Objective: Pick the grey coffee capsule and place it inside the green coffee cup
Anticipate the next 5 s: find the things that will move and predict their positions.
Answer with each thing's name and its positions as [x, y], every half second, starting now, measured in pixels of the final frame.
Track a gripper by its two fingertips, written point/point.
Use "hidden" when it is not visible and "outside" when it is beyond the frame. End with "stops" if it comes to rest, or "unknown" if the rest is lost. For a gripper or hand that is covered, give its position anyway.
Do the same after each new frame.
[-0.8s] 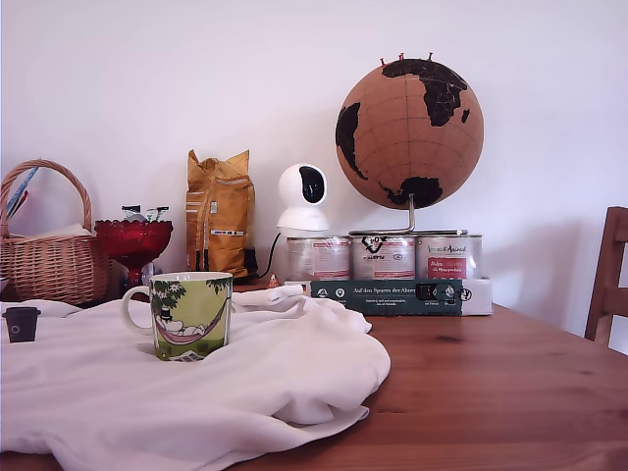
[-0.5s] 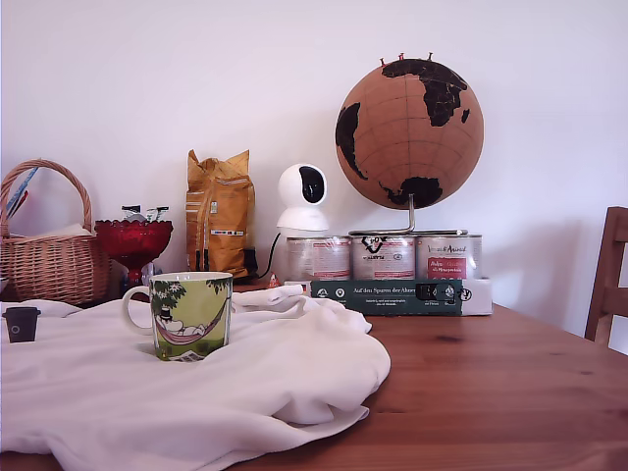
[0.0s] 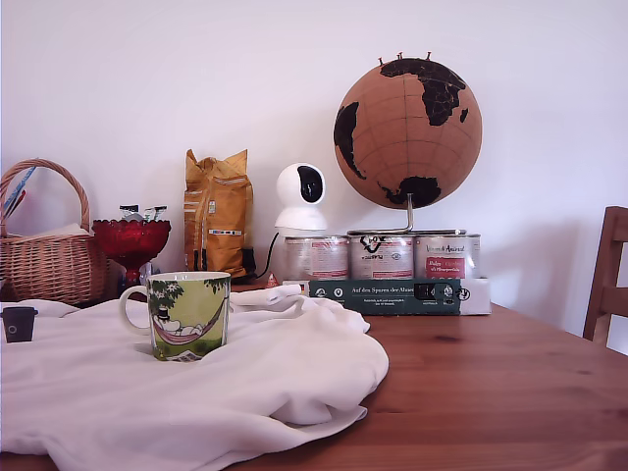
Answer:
grey coffee capsule: [21, 324] [21, 324] [21, 324] [21, 324] [21, 324] [26, 322] [77, 282] [150, 223] [169, 229] hidden hidden
gripper: outside outside outside/[25, 199] [7, 265]/[60, 261] outside/[51, 320] [25, 314]/[53, 311] [83, 296]/[105, 285] [168, 197]/[184, 182] [182, 233]/[202, 219] [179, 243]/[205, 225] [177, 227]/[191, 219]

